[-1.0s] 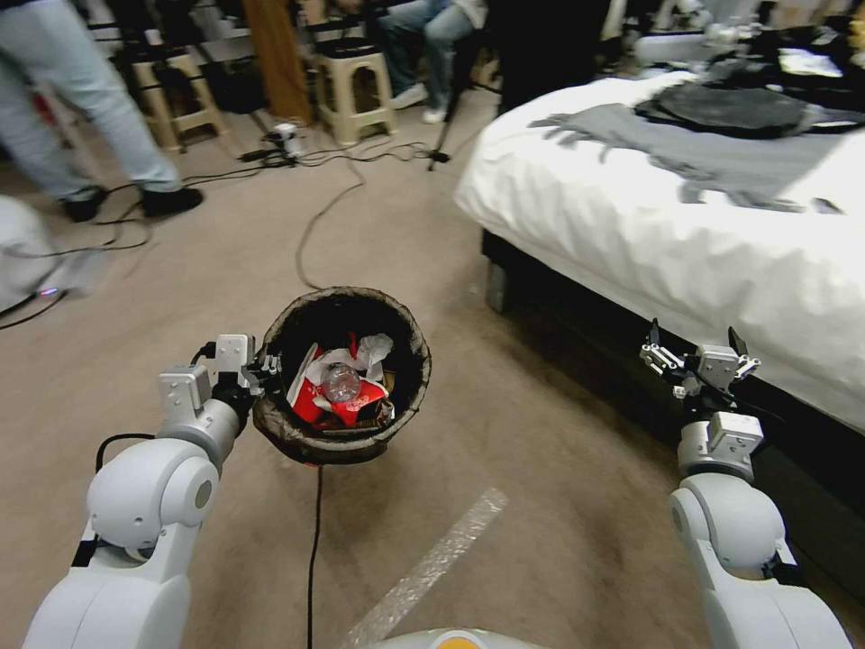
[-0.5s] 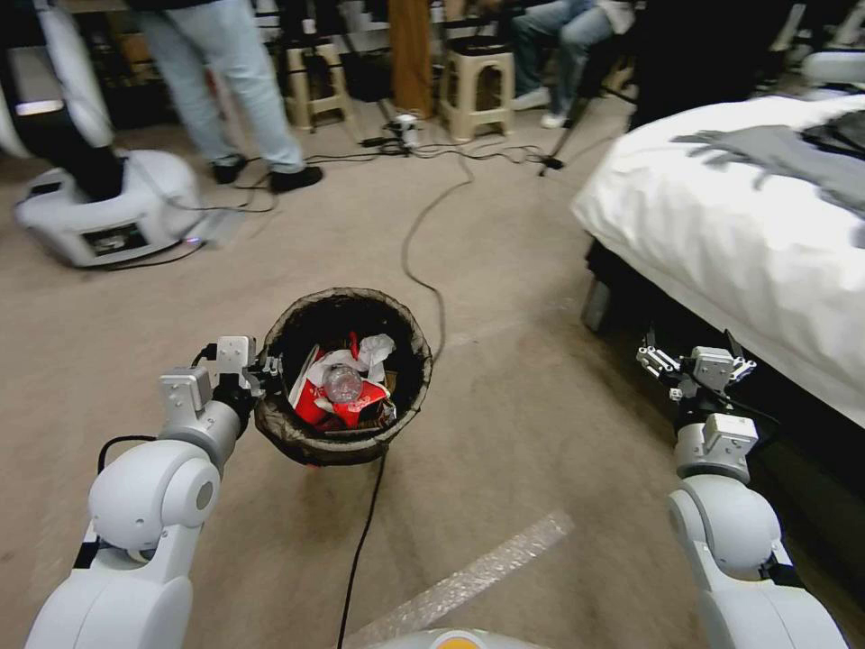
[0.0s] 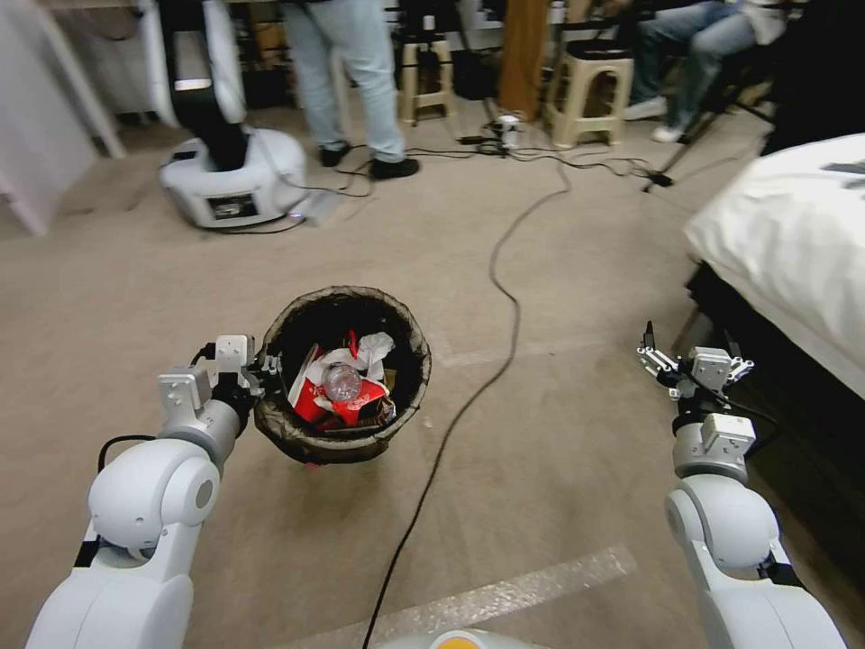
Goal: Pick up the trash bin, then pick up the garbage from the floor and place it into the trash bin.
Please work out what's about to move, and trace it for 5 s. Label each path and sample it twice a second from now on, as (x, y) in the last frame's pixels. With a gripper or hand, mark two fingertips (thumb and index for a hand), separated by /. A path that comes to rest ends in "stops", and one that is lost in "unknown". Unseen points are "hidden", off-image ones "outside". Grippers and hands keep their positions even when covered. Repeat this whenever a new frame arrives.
trash bin with black liner: (343, 376) (343, 377) (350, 377) (361, 387) (361, 404) (354, 415) (338, 420) (322, 425) (313, 429) stops
human hand: outside outside outside outside (711, 43)/(696, 49) (764, 43)/(750, 49) outside outside outside outside outside
robot's left gripper: (277, 341)/(277, 341) (276, 343)/(277, 343) (284, 343)/(285, 343) (296, 353)/(297, 353) (300, 370)/(301, 370) (295, 383)/(296, 383) (294, 387)/(301, 386) (275, 369)/(312, 368) (218, 298)/(288, 304) (190, 321)/(266, 324) (193, 330)/(268, 329)
robot's right gripper: (725, 331)/(652, 323) (721, 333)/(648, 326) (717, 333)/(645, 326) (713, 337)/(641, 330) (709, 339)/(638, 332) (706, 342)/(635, 336) (705, 344)/(634, 338) (704, 343)/(634, 336) (710, 335)/(639, 327) (720, 343)/(644, 332) (720, 342)/(642, 331)

